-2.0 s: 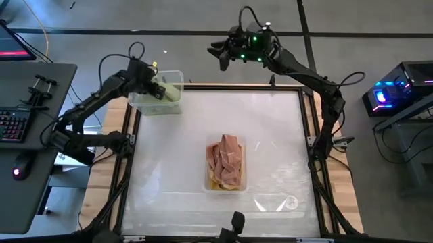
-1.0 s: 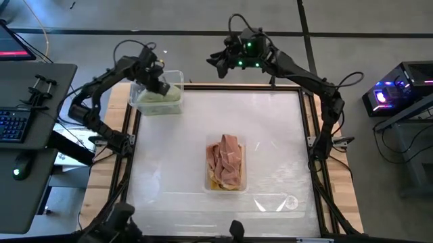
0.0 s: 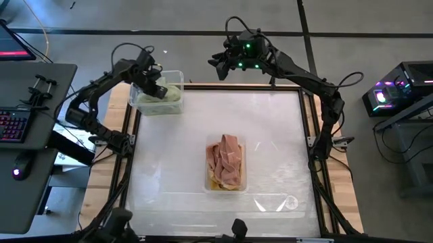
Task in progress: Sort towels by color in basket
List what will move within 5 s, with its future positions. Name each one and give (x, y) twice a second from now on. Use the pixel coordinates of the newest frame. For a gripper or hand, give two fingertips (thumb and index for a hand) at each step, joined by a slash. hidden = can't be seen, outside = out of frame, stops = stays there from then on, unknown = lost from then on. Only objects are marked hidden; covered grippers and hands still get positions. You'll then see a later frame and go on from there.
robot's left gripper: (159, 95)/(159, 96) (154, 88)/(157, 89) (153, 77)/(157, 80) (156, 80)/(159, 83) (157, 73)/(161, 76) (160, 74)/(163, 76) (160, 74)/(163, 76) (160, 75)/(163, 76) (163, 75)/(166, 78) (167, 80)/(170, 83) (163, 78)/(165, 82)
robot's right gripper: (209, 62)/(212, 57) (210, 66)/(214, 62) (214, 86)/(217, 81) (236, 115)/(237, 111) (267, 116)/(269, 113) (283, 118)/(280, 112) (296, 146)/(289, 141) (299, 147)/(293, 141) (284, 139)/(280, 134) (277, 138)/(275, 133) (272, 132)/(272, 128)

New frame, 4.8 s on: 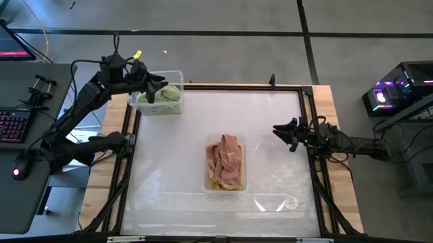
robot's left gripper: (166, 79)/(168, 83) (161, 80)/(163, 84) (162, 81)/(164, 84) (156, 83)/(158, 87) (155, 107)/(155, 112) (169, 125)/(170, 129) (171, 131)/(171, 137) stops
robot's right gripper: (272, 131)/(273, 127) (272, 133)/(272, 129) (272, 133)/(272, 129) (272, 133)/(272, 129) (272, 133)/(272, 129) (272, 133)/(272, 129) (272, 133)/(272, 129) (272, 133)/(272, 129) (273, 140)/(272, 134) (274, 151)/(272, 143) (273, 149)/(272, 142)

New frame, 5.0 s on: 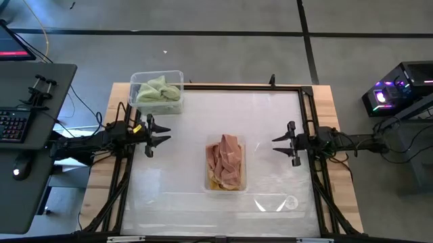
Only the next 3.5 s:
human hand: outside outside outside outside outside (3, 175)/(13, 167) (6, 166)/(16, 157) (7, 166)/(17, 157)

